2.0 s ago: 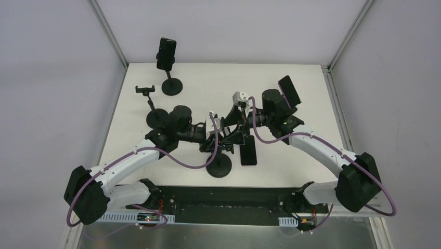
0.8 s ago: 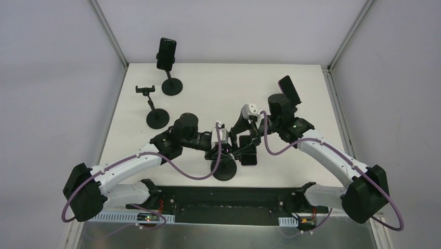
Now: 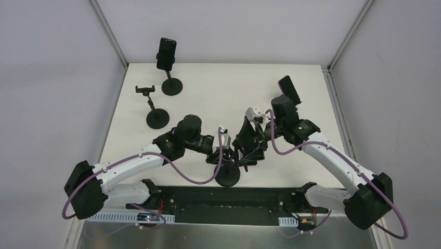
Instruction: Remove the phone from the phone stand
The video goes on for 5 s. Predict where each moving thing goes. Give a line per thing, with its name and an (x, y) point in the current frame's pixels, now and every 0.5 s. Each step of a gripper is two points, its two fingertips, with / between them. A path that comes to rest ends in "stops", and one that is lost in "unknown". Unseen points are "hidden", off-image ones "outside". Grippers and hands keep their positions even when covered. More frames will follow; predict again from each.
black round-base phone stand: (229, 166) (227, 160) (218, 151) (213, 146) (213, 146) (213, 146) (213, 146) (213, 146) (213, 146) (213, 145) (204, 128)
black smartphone: (244, 155) (247, 154) (255, 146) (265, 142) (267, 146) (268, 150) stops
robot's left gripper: (236, 157)/(235, 163) (233, 148)/(233, 153) (219, 133)/(221, 138) (218, 133)/(219, 138) (217, 133)/(219, 138) (217, 133)/(219, 138) (217, 133)/(219, 138) (217, 133)/(219, 138) (217, 133)/(219, 138) (217, 131)/(219, 136) (207, 110)/(210, 114)
robot's right gripper: (239, 159)/(233, 144) (242, 162)/(235, 145) (238, 139)/(247, 131) (257, 134)/(271, 135) (259, 140)/(274, 141) (260, 144)/(275, 144) (260, 147)/(275, 146) (259, 146)/(273, 146) (259, 147)/(275, 146) (259, 140)/(275, 140) (259, 127)/(277, 128)

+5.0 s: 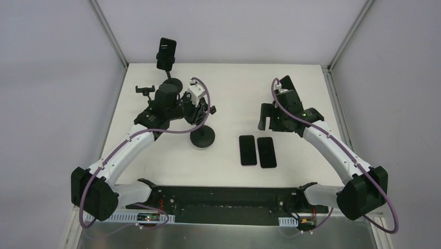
black round-base phone stand: (203, 126) (170, 129) (149, 128) (132, 127) stops
robot's left gripper: (205, 109)/(208, 113) (162, 112)/(167, 113) (126, 115)/(131, 114) (119, 112)/(128, 110) (105, 116)/(128, 110) (94, 110)/(119, 101) (120, 80)/(146, 78) (147, 55)/(169, 59) (154, 46)/(174, 52) (159, 48)/(179, 55) (156, 45)/(175, 52)
robot's right gripper: (259, 126)/(278, 128) (259, 126)/(277, 128) (254, 126)/(271, 130) (254, 125)/(271, 129) (253, 124)/(269, 129) (256, 118)/(275, 125) (264, 118)/(284, 126) (265, 121)/(284, 129) (265, 123)/(283, 133) (265, 125)/(283, 134) (264, 127)/(283, 136)

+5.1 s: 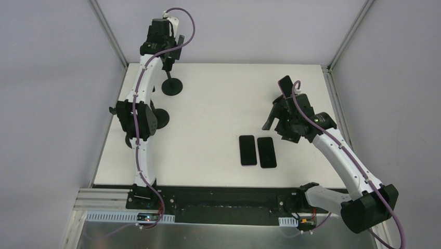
black round-base phone stand: (170, 75) (170, 75) (170, 75) (172, 75) (190, 85) (208, 110) (208, 122) (213, 129) (216, 136) stops
black smartphone: (166, 54) (166, 54) (166, 54) (168, 54) (184, 62) (204, 88) (210, 103) (212, 109) (214, 115) stops
robot's left gripper: (156, 46)/(175, 52) (159, 48)/(177, 54) (158, 47)/(175, 52) (164, 46)/(178, 50) (181, 53)/(195, 58) (200, 76)/(215, 83) (203, 92)/(219, 97) (201, 97)/(217, 101) (203, 106)/(220, 108) (201, 106)/(221, 108) (205, 102)/(227, 105)

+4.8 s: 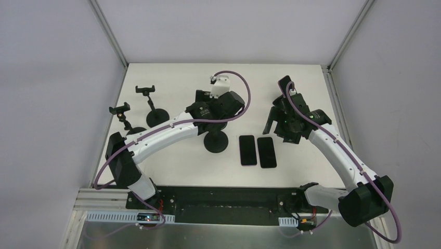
black round-base phone stand: (216, 133) (216, 133) (216, 133) (216, 133) (216, 133) (216, 133) (216, 133) (216, 133) (216, 133) (216, 137) (219, 146)
black smartphone: (216, 113) (216, 113) (216, 113) (216, 113) (216, 113) (216, 113) (216, 113) (216, 113) (216, 113) (215, 118) (222, 129)
robot's left gripper: (202, 105)/(225, 108) (210, 93)/(233, 97) (214, 73)/(238, 81) (183, 89)/(205, 94) (165, 107)/(186, 108) (162, 110)/(183, 111) (164, 111)/(185, 112) (165, 112)/(186, 112) (166, 112)/(186, 113) (166, 112)/(186, 113) (183, 118)/(198, 123)
robot's right gripper: (265, 132)/(284, 139) (268, 131)/(288, 138) (267, 121)/(287, 129) (240, 106)/(257, 113) (215, 101)/(234, 105) (208, 107)/(228, 107) (207, 104)/(227, 105) (205, 106)/(225, 106) (208, 107)/(223, 107) (206, 114)/(221, 110) (213, 137)/(219, 124)

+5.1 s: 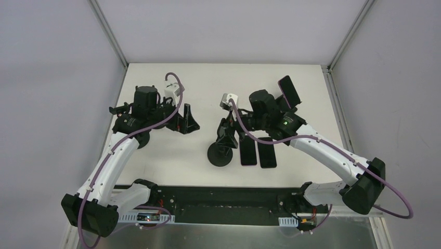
black round-base phone stand: (220, 149) (219, 154) (218, 158) (218, 159) (218, 160) (219, 159) (222, 157) (222, 153) (221, 153) (212, 144) (202, 136)
black smartphone: (225, 133) (226, 135) (228, 138) (228, 138) (228, 138) (228, 138) (229, 138) (228, 139) (225, 138) (217, 126) (208, 115)
robot's left gripper: (187, 120)/(200, 126) (203, 132)/(211, 148) (218, 142)/(218, 162) (223, 143)/(223, 159) (225, 141)/(226, 156) (226, 141)/(227, 155) (227, 147)/(227, 152) (227, 146)/(227, 151) (226, 145)/(227, 150) (221, 134)/(223, 138) (205, 118)/(210, 120)
robot's right gripper: (216, 143)/(220, 128) (220, 149)/(219, 134) (220, 151)/(219, 136) (220, 152)/(218, 137) (220, 152)/(218, 137) (220, 151)/(218, 137) (220, 150)/(219, 135) (227, 155)/(225, 135) (225, 145)/(230, 126) (228, 140)/(237, 123) (235, 120)/(251, 111)

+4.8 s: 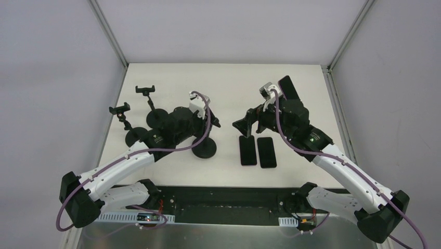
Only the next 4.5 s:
black round-base phone stand: (205, 138) (206, 137) (218, 148) (218, 154) (220, 158) (223, 159) stops
black smartphone: (210, 117) (211, 118) (221, 131) (224, 138) (226, 143) stops
robot's left gripper: (207, 121)/(212, 123) (204, 119)/(209, 120) (220, 133)/(223, 136) (225, 149)/(225, 154) (226, 152)/(226, 157) (226, 152)/(225, 158) (226, 151)/(226, 157) (227, 152)/(226, 157) stops
robot's right gripper: (233, 123)/(248, 112) (236, 118)/(252, 111) (233, 128)/(246, 116) (235, 153)/(238, 133) (228, 151)/(230, 133) (221, 156)/(223, 138) (218, 154)/(222, 137) (218, 156)/(220, 138) (220, 153)/(221, 139) (223, 150)/(223, 137)

